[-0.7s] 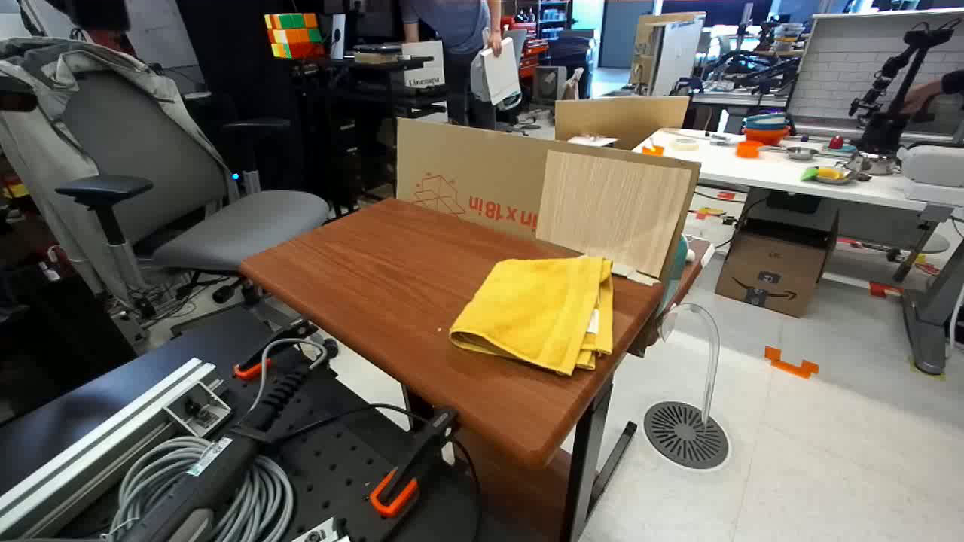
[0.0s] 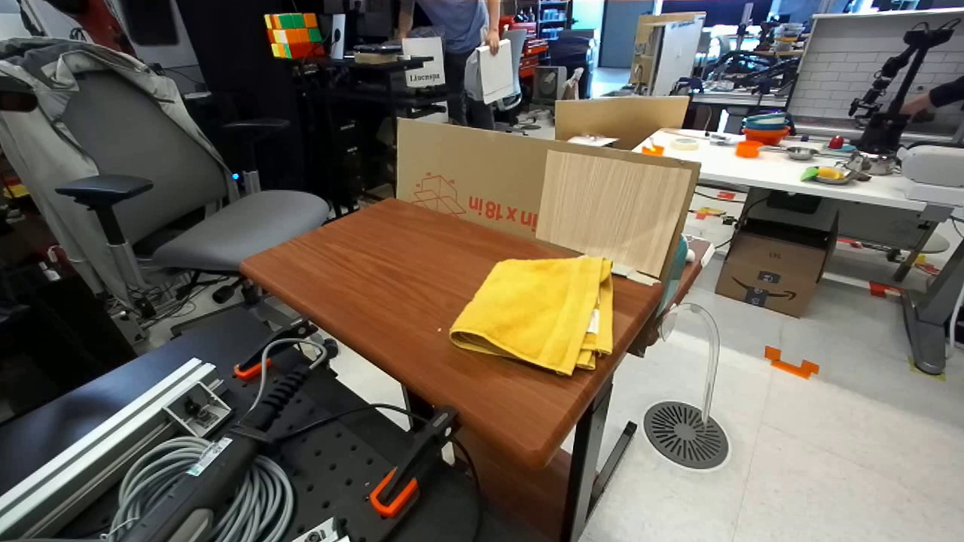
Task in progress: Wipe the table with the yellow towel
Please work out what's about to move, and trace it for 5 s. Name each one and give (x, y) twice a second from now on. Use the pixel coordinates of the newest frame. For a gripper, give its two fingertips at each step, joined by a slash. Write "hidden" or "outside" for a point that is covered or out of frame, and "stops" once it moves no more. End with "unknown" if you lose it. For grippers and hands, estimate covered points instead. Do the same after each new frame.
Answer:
yellow towel: (539, 312) (539, 312) (539, 312) (539, 312) (539, 312) (533, 313) (449, 317) (401, 317) (463, 293) (506, 270) (484, 261)
gripper: (151, 40)/outside (428, 172)/(366, 127) (491, 261)/(441, 210) (517, 268)/(476, 218) (540, 330)/(513, 280) (550, 365)/(527, 317) (466, 370)/(434, 328) (425, 363)/(386, 331) (496, 322)/(465, 291) (519, 313)/(494, 286) (474, 289)/(450, 267)

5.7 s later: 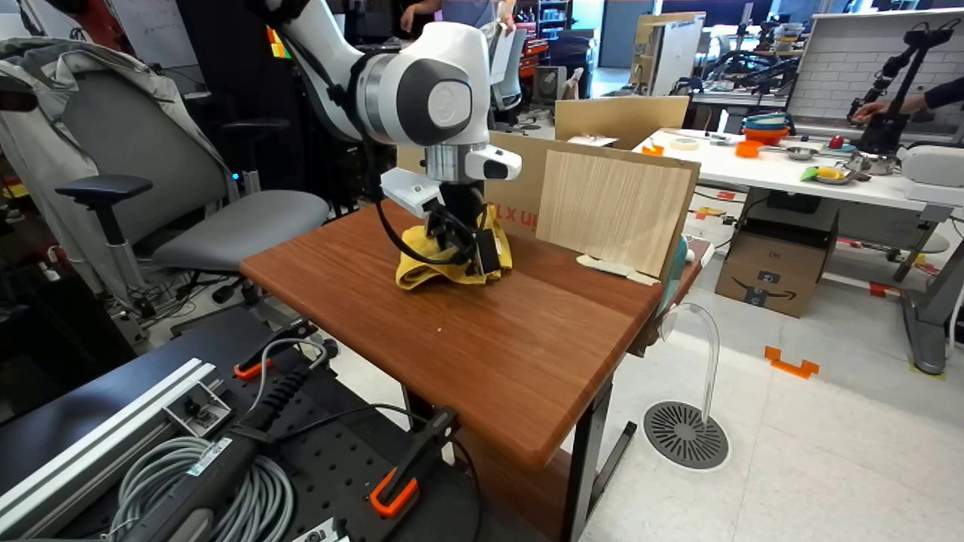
yellow towel: (455, 248) (366, 246) (351, 250) (397, 271) (451, 301) (487, 312) (502, 297) (467, 269) (409, 247) (396, 243) (438, 269)
gripper: (475, 289)/(447, 268) (391, 275)/(357, 260) (352, 273)/(314, 260) (434, 299)/(398, 283) (481, 350)/(445, 324) (507, 373)/(476, 339) (527, 343)/(509, 318) (483, 300)/(465, 285) (423, 271)/(399, 261) (412, 255)/(385, 247) (459, 296)/(430, 281)

